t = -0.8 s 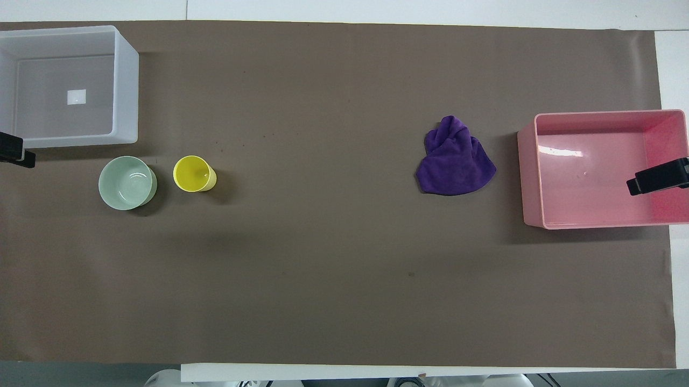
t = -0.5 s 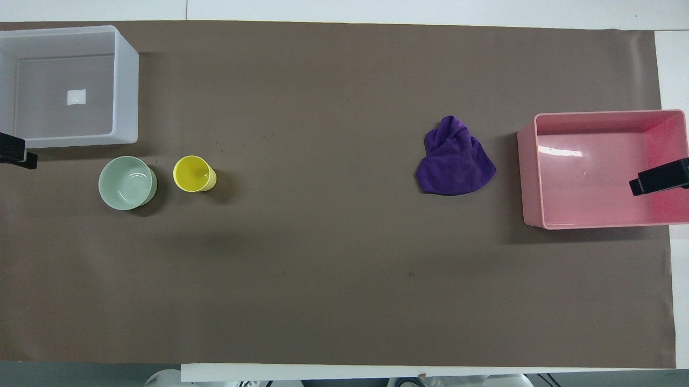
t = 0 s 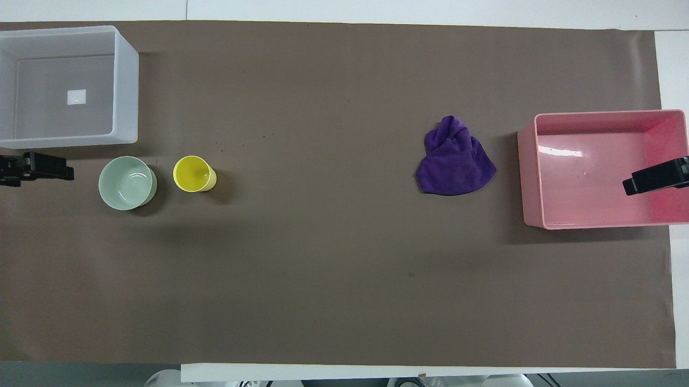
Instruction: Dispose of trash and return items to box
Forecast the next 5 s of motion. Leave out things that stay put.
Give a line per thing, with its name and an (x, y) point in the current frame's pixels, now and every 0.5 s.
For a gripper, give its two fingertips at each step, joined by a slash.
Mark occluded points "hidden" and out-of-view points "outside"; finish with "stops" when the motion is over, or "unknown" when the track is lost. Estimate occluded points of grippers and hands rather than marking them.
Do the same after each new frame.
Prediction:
pale green bowl: (127, 183) (127, 183) (127, 183) (90, 160) (60, 114) (77, 75) (71, 75) stops
purple cloth: (455, 159) (455, 159) (455, 159) (456, 159) (466, 153) (490, 144) (575, 150) (611, 165) (594, 176) (576, 180) (576, 180)
robot's left gripper: (68, 174)/(18, 180) (107, 191)/(67, 199) (114, 189)/(95, 193) (69, 179)/(68, 179) (20, 101)/(19, 101) (51, 76)/(40, 79) (36, 70)/outside (132, 145)/(84, 151) (178, 179)/(136, 183) (183, 179)/(160, 182) (175, 170)/(174, 170)
robot's right gripper: (686, 176)/(629, 187) (597, 153)/(548, 163) (510, 137)/(471, 146) (476, 144)/(447, 152) (463, 145)/(460, 146) (499, 133)/(495, 133) (599, 140)/(595, 141) (645, 156)/(642, 157) (611, 169)/(602, 170) (617, 154)/(576, 160) (608, 144)/(560, 151)

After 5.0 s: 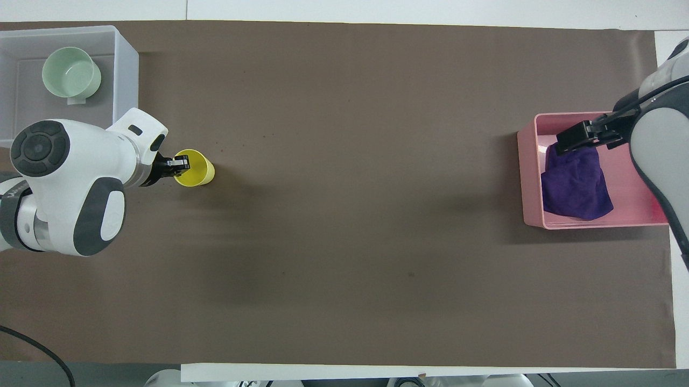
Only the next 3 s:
yellow cup: (193, 168) (153, 127) (74, 88) (49, 66) (60, 71) stops
robot's left gripper: (175, 170)/(174, 170) (127, 131)/(126, 132) (11, 88)/(10, 89) (23, 72)/(23, 73) (43, 78)/(41, 80) (32, 66)/(7, 85) (37, 134)/outside
robot's right gripper: (607, 144)/(560, 150) (657, 175)/(602, 181) (658, 187)/(604, 194) (660, 180)/(605, 187) (663, 177)/(607, 186) stops

